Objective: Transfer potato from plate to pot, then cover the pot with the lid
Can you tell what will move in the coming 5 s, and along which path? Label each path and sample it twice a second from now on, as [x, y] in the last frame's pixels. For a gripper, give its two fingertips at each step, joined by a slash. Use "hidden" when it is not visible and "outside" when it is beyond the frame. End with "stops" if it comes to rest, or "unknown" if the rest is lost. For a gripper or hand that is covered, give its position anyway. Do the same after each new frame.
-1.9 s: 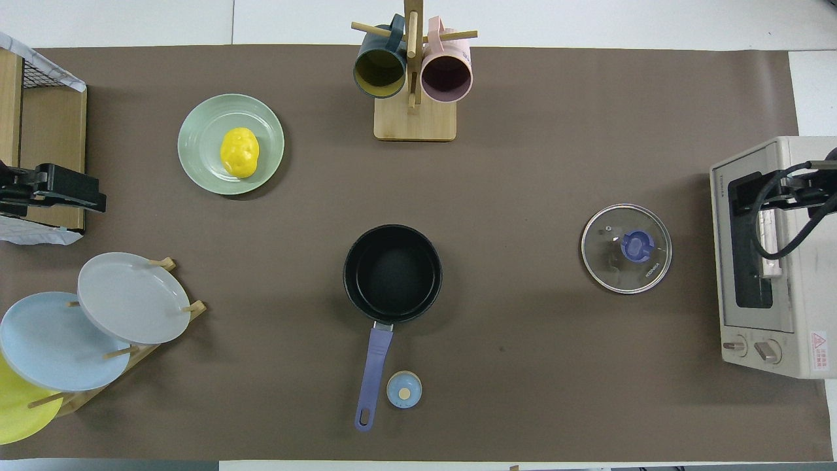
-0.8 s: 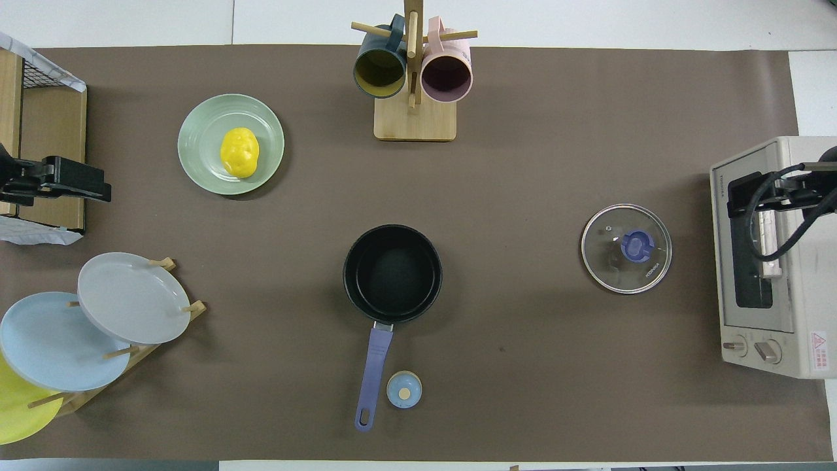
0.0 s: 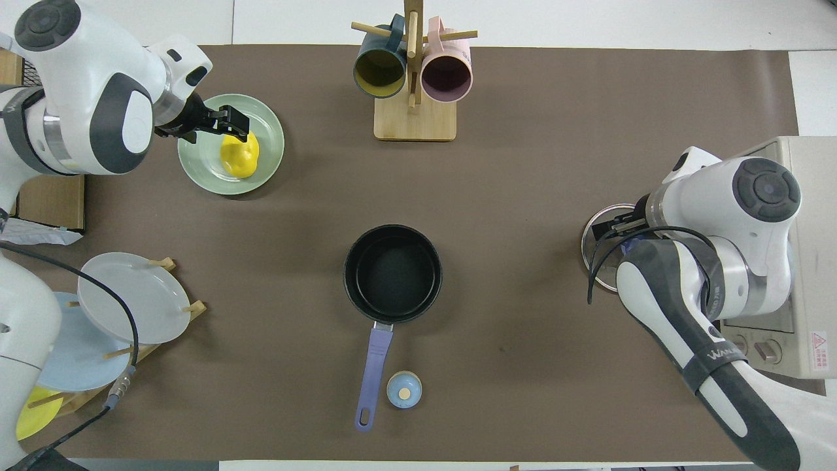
yellow potato: [239, 152] [239, 152] [239, 153] [238, 154] [236, 152] [263, 172] [342, 230] [380, 272] hidden hidden [390, 292]
glass lid with blue knob: [626, 249] [626, 249] [625, 249] [624, 250] [624, 251] [623, 246] [620, 232] [590, 225] [567, 225] stops
robot's left gripper: [241, 135]/[194, 136] [253, 136]/[207, 136] [252, 139]/[207, 142] [254, 141]/[210, 144] [249, 143]/[219, 145] [272, 148]/[233, 156] [386, 241]/[351, 245] [397, 268]/[365, 269] [405, 281]/[374, 279] [411, 283]/[375, 281] [382, 240]/[329, 242]
robot's right gripper: [646, 218]/[600, 230] [649, 228]/[604, 240] [648, 234]/[608, 246] [642, 236]/[612, 246] [642, 237]/[612, 248] [641, 232]/[611, 243] [639, 206]/[606, 219] [619, 201]/[581, 211] [589, 210]/[551, 219] stops

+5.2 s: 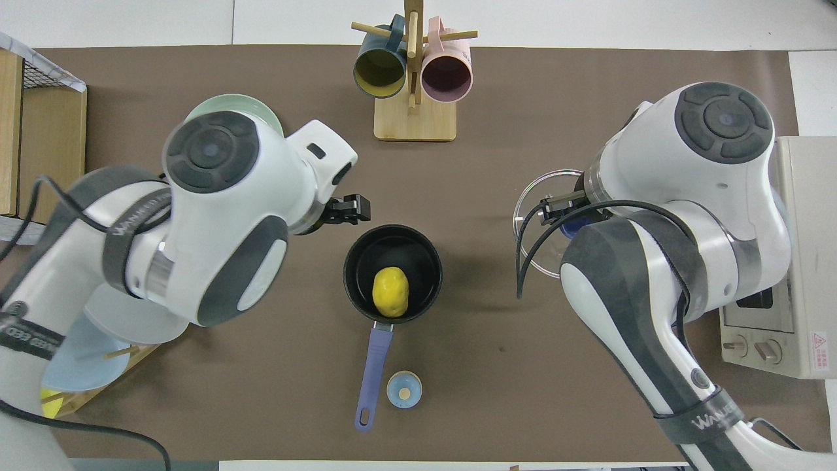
glass lid with blue knob: [568, 224] [497, 240] [429, 254] hidden hidden hidden [391, 272] stops
robot's left gripper: [352, 216]/[295, 220] [213, 171]/[151, 181] [121, 185]/[55, 191] [116, 191]/[45, 195] [119, 204]/[47, 206] [122, 215]/[50, 216] stops
robot's right gripper: [590, 209]/[552, 217] [507, 231]/[467, 235] [417, 265]/[379, 266] [396, 265]/[361, 266] [403, 259]/[368, 259] [407, 258]/[371, 258] [408, 263]/[372, 262] [408, 265]/[373, 263] [409, 265]/[374, 263] [423, 261]/[371, 258] [466, 226]/[409, 216]

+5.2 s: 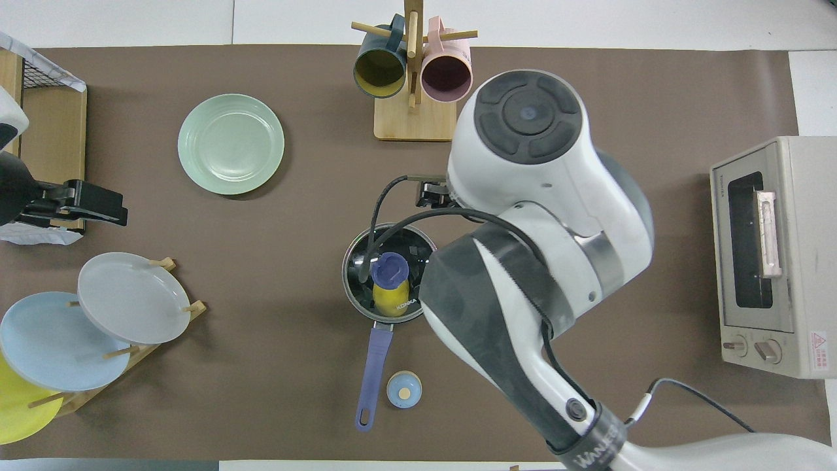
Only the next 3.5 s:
robot's right gripper: [498, 214]/[438, 206] [659, 182]/[589, 187] [744, 175]/[674, 182] [769, 207]/[701, 211] [763, 207]/[695, 211] [767, 205]/[699, 208] [783, 204]/[714, 204] [777, 204]/[708, 205]

